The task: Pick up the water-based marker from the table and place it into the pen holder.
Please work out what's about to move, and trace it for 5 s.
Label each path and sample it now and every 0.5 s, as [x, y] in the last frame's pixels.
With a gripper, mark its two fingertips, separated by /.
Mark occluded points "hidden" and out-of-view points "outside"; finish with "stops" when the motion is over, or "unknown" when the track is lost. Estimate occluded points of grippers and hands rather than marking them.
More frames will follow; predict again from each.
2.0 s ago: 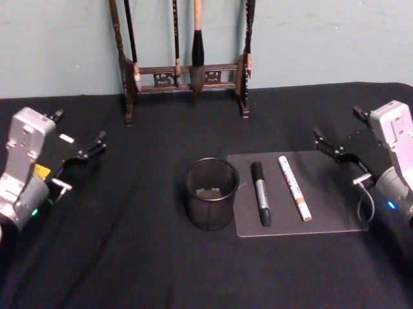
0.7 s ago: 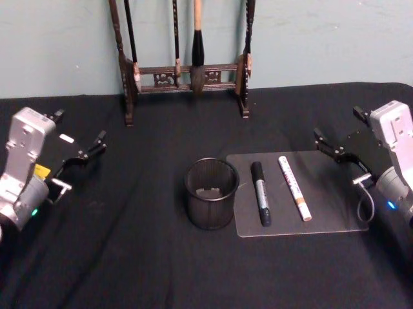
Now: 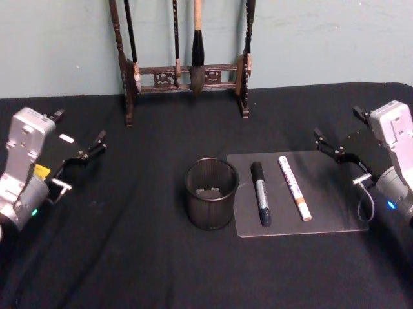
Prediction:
robot's right gripper: [319, 134]/[357, 113] [321, 135]/[358, 114] [307, 146]/[342, 126] [284, 166]/[318, 148] [281, 184]/[313, 166] [279, 188]/[311, 170] [275, 190]/[307, 173] [275, 192]/[306, 175] [275, 192]/[306, 175] [281, 188]/[300, 178] [288, 185]/[294, 182]

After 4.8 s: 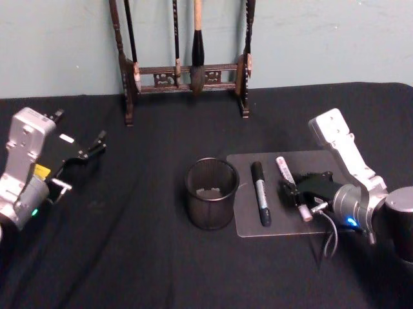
white paint marker: [294, 189] [294, 188] [297, 154] [270, 123] [230, 123] [207, 141] [200, 151] [201, 164] [204, 180] stops
robot's right gripper: [286, 186]/[296, 181] [288, 184]/[294, 181] [291, 156]/[297, 153] [270, 107]/[277, 103] [219, 121]/[225, 116] [200, 139]/[206, 135] [193, 150]/[199, 145] [192, 151]/[200, 145] [183, 157]/[206, 138] [197, 136]/[230, 113] [254, 133]/[291, 116]

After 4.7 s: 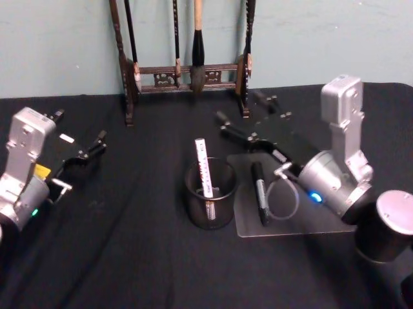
black marker: [261, 194] [261, 194] [261, 194] [261, 194] [261, 194] [261, 194] [261, 191] [261, 185] [251, 158] [234, 149] [217, 140]
robot's right gripper: [221, 120]/[257, 99] [256, 152]/[291, 136] [245, 177]/[278, 162] [240, 182]/[273, 167] [240, 185]/[273, 170] [242, 184]/[271, 171] [250, 180]/[263, 174] [250, 174]/[258, 170] [242, 134]/[251, 130] [225, 118]/[234, 114] [203, 123]/[212, 119]

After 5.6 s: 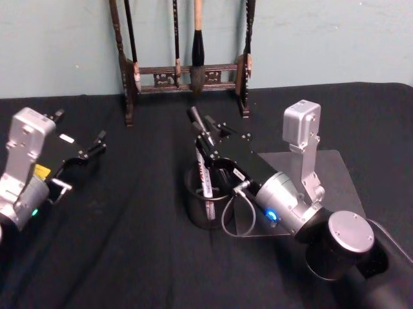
black marker: [210, 146] [209, 149] [208, 165] [208, 189] [207, 194] stops
robot's right gripper: [196, 130]/[205, 125] [195, 132]/[204, 127] [189, 133]/[208, 124] [188, 130]/[222, 113] [260, 93]/[299, 81] [281, 136]/[319, 119] [278, 148]/[315, 129] stops

